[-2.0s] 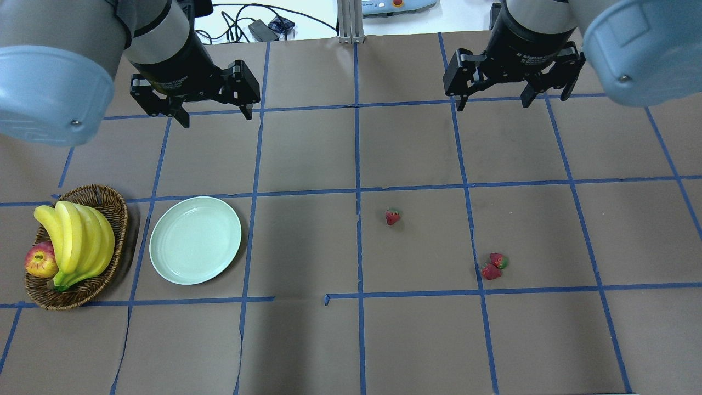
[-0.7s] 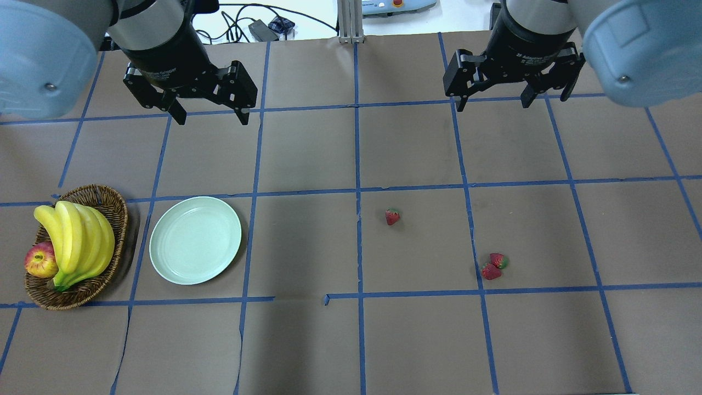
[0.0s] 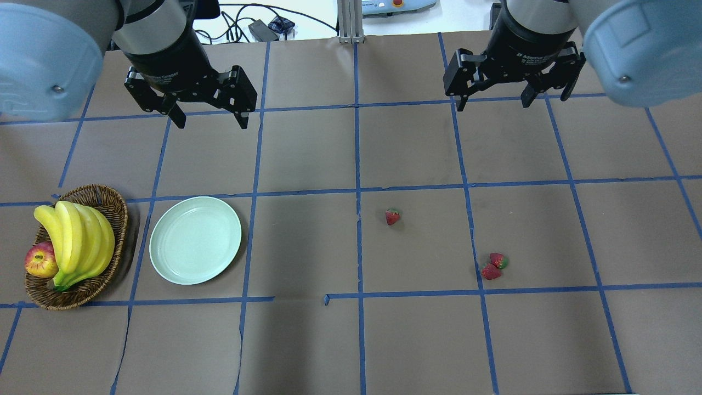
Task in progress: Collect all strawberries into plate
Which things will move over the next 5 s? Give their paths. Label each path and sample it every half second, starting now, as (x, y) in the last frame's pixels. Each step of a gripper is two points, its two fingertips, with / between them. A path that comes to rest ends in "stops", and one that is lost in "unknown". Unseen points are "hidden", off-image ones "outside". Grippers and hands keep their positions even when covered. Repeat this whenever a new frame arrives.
red strawberry: (499, 261) (499, 261) (499, 261) (499, 261) (499, 261) (499, 261) (501, 252) (503, 239) (505, 226) (444, 225) (374, 225)
robot's right gripper: (461, 105)/(521, 102) (461, 106)/(521, 102) (483, 129)/(539, 129) (500, 170)/(551, 185) (494, 211)/(536, 233) (486, 236)/(523, 262) (485, 249)/(519, 273) (489, 254)/(511, 269) (498, 227)/(511, 236) (454, 188)/(468, 195) (357, 202)/(372, 206)

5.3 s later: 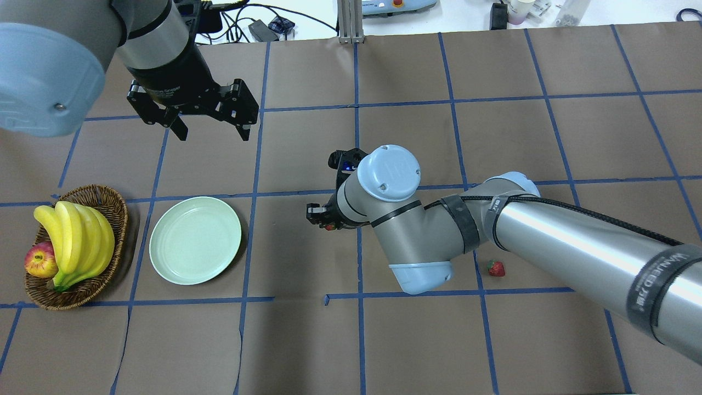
red strawberry: (496, 268) (496, 268) (496, 268) (496, 268) (496, 268) (496, 268) (496, 268) hidden hidden hidden (347, 241)
robot's right gripper: (324, 221)/(339, 223) (323, 233)/(338, 232) (343, 222)/(383, 221) (433, 224)/(477, 224) (473, 245)/(516, 243) (478, 272)/(519, 269) (485, 274)/(508, 272) (467, 246)/(482, 246) (388, 236)/(403, 238) (341, 240)/(356, 242) (333, 241)/(359, 245)

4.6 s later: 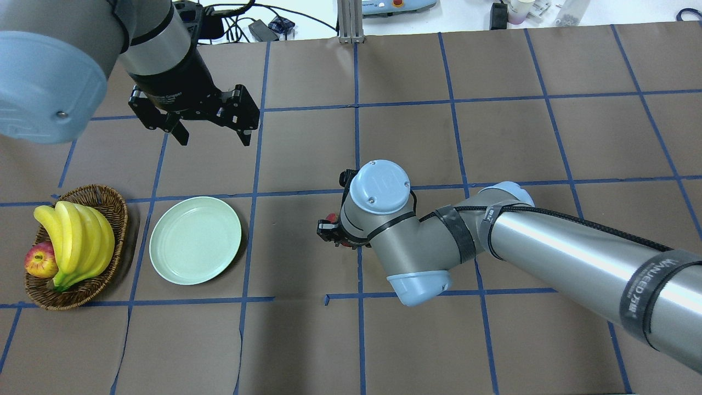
red strawberry: hidden hidden hidden (393, 216) (393, 216) (392, 214) (383, 206) (347, 204) (312, 219) (305, 226) (286, 217)
robot's right gripper: (339, 241)/(354, 243) (330, 239)/(365, 245) (357, 228)/(397, 234) (382, 214)/(420, 221) (381, 207)/(416, 213) (386, 216)/(408, 220) (380, 205)/(393, 208) (338, 202)/(351, 205) (305, 221)/(318, 225) (295, 227)/(322, 234) (319, 193)/(361, 202)

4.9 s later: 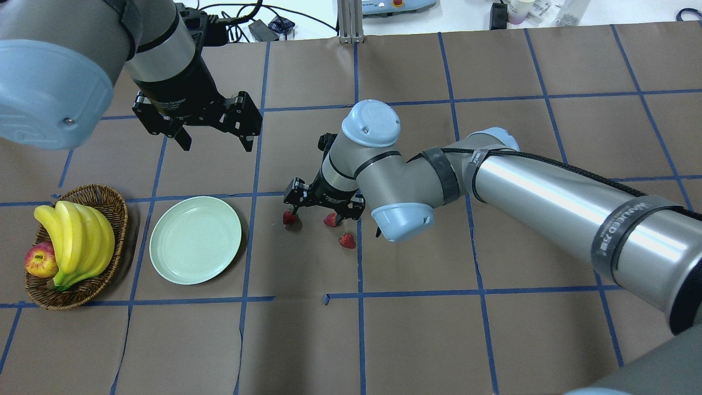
red strawberry: (290, 217) (272, 217) stops
robot's left gripper: (191, 146)/(248, 146) (189, 143)/(246, 143) (188, 142)/(245, 141) (186, 140)/(244, 139) (170, 125)/(229, 121) (170, 129)/(228, 124) (177, 134)/(234, 130) (179, 136)/(237, 131) (179, 136)/(237, 132) (212, 166)/(263, 164) (246, 202)/(288, 201)
robot's right gripper: (308, 201)/(348, 211) (393, 143)/(440, 151) (457, 103)/(514, 106) (475, 86)/(535, 86) (472, 85)/(532, 84) (459, 93)/(519, 89) (452, 103)/(511, 99) (452, 110)/(512, 107) stops

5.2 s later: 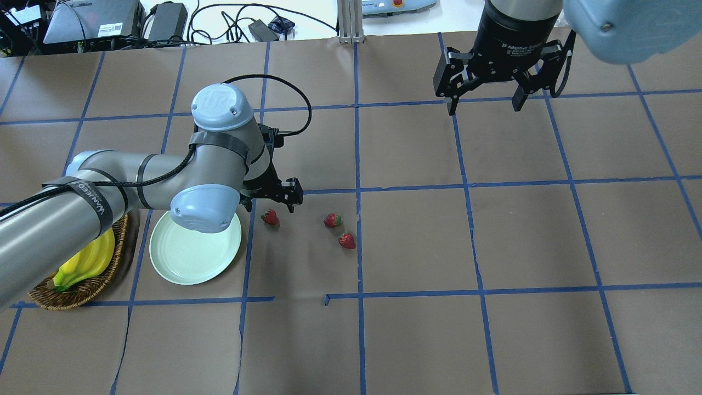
red strawberry: (333, 221) (333, 221) (333, 221) (333, 221) (333, 221) (333, 221) (333, 221) (333, 221) (333, 221) (324, 215) (290, 212)
red strawberry: (270, 217) (270, 217) (270, 217) (264, 213) (230, 211) (220, 235) (217, 261) stops
robot's left gripper: (251, 207)/(290, 207) (252, 215)/(288, 216) (257, 213)/(283, 214) (258, 213)/(272, 213) (215, 212)/(230, 212) (201, 237)/(225, 237) (238, 219)/(279, 210) (303, 221)/(335, 199) (319, 228)/(345, 209) (327, 224)/(338, 216) (280, 214)/(293, 208)

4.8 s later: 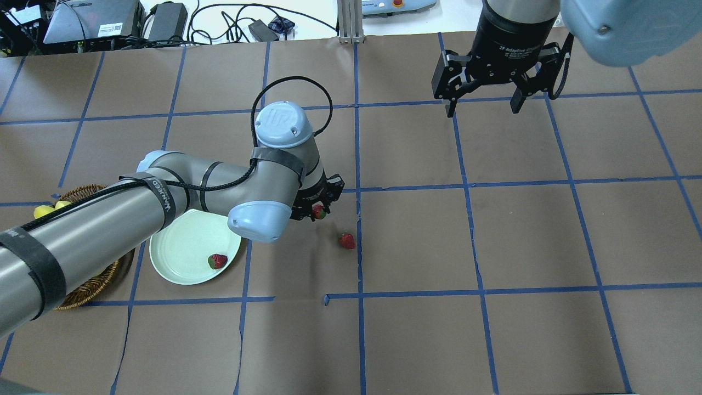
red strawberry: (318, 212) (260, 212) (200, 227) hidden hidden hidden hidden hidden hidden (192, 216) (192, 216)
red strawberry: (347, 240) (347, 240) (347, 240) (347, 240) (347, 240) (347, 240) (347, 240) (338, 231) (281, 223) (220, 228) (209, 242)
robot's left gripper: (315, 217)/(327, 210) (240, 214)/(254, 210) (187, 234)/(203, 232) (180, 249)/(204, 246) (239, 229)/(279, 215) (317, 231)/(350, 215) (334, 248)/(359, 237) (332, 235)/(345, 230) (253, 222)/(267, 220) (195, 237)/(211, 235) (174, 205)/(219, 202)

